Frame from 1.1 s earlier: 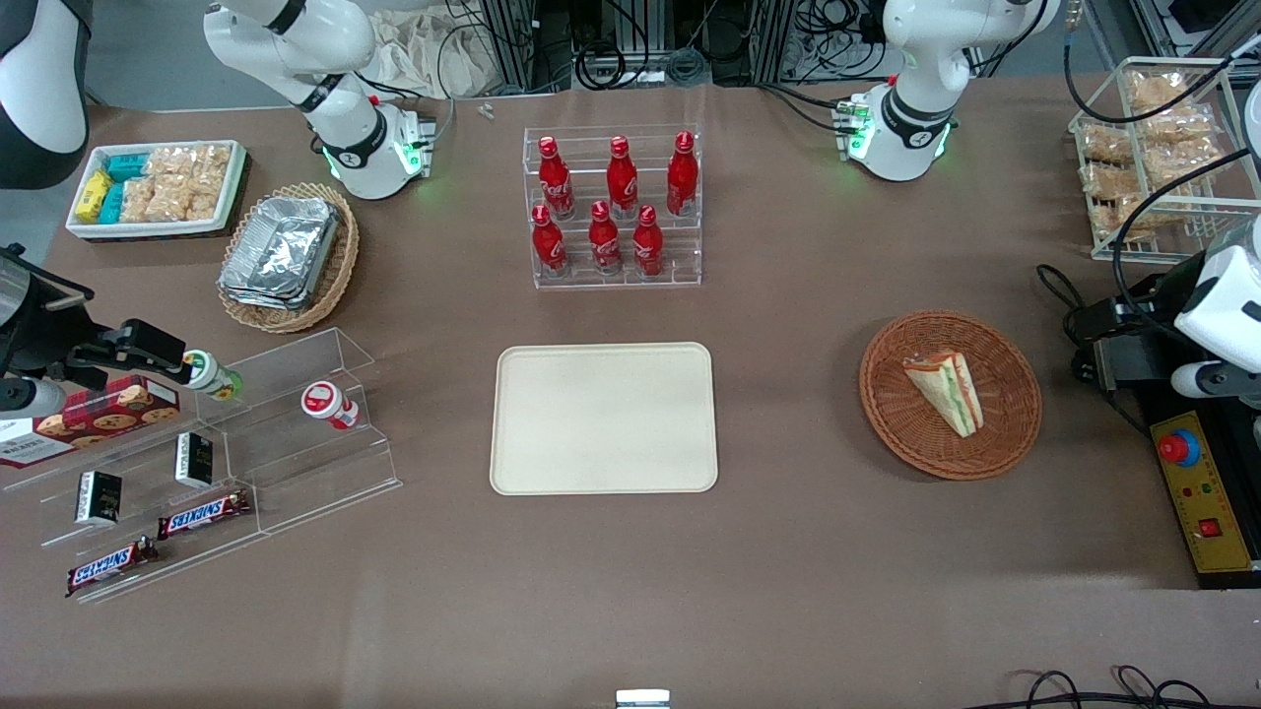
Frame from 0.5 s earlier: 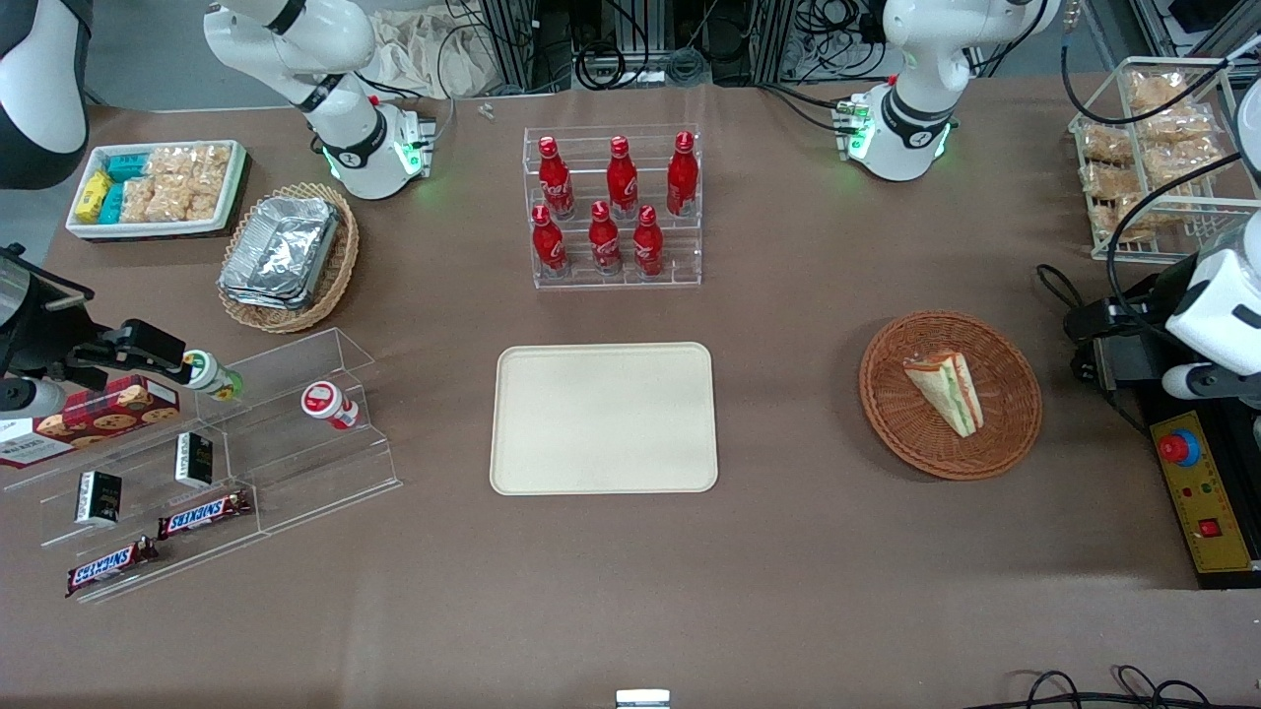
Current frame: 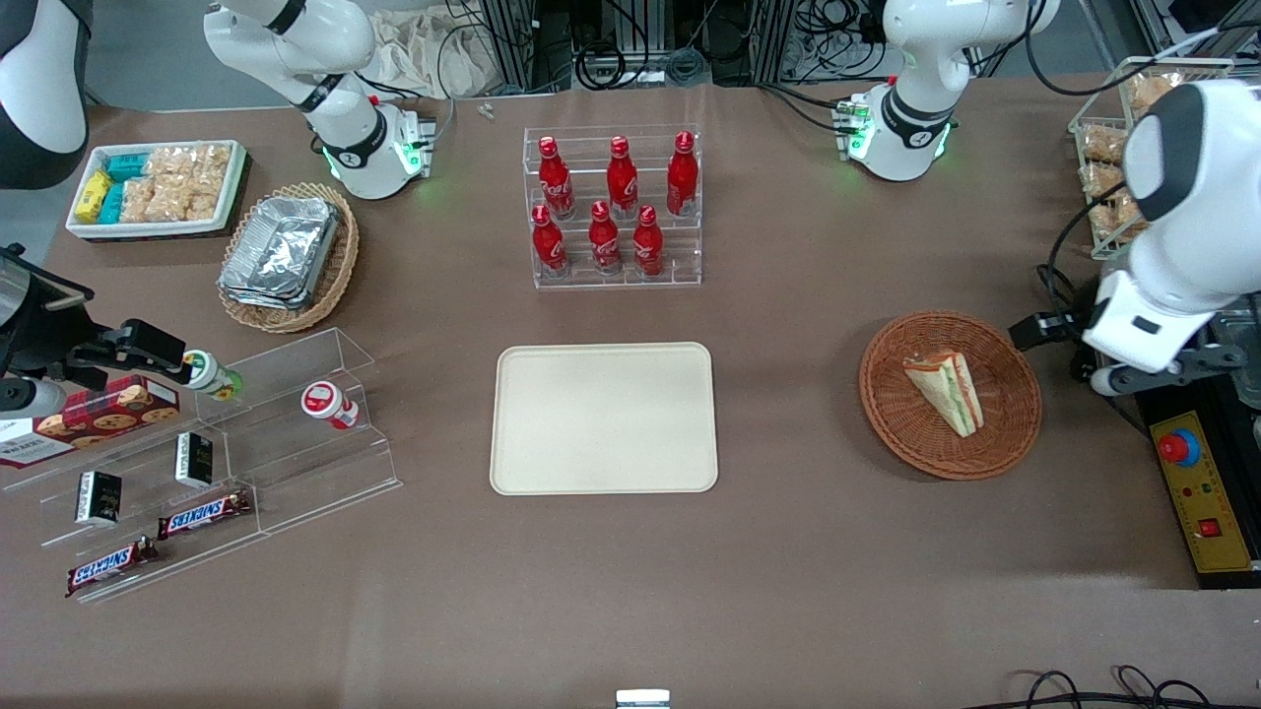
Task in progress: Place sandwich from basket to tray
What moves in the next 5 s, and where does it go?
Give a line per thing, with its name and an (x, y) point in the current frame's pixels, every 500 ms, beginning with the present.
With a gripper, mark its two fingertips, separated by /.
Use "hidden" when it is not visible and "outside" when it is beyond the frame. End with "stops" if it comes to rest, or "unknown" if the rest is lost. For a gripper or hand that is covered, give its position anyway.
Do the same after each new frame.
triangular sandwich: (948, 390) (948, 390) (948, 390) (948, 390) (949, 389) (982, 374) (1017, 355) (954, 364) (827, 382) (744, 398) (704, 415)
gripper: (1023, 346)/(1093, 330) (968, 346)/(1024, 327) (950, 365)/(998, 342) (931, 380)/(973, 354) (939, 378)/(957, 366) (973, 356)/(983, 349) (1041, 333)/(1050, 327) (947, 326)/(958, 322) (818, 324)/(829, 323) (731, 362)/(741, 362) (692, 387)/(701, 387)

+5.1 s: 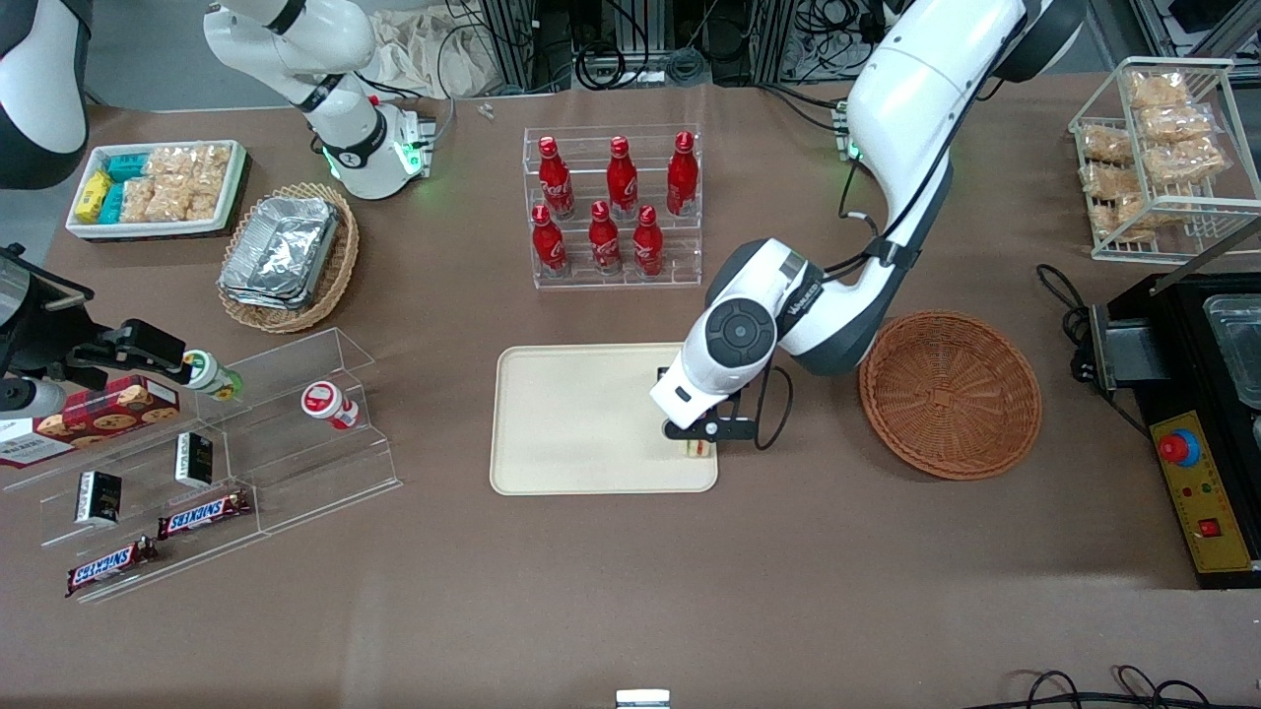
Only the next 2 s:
gripper: (690, 390)/(699, 390) (688, 397)/(697, 397) (676, 399)/(715, 396) (745, 379)/(808, 366) (901, 355)/(975, 352)

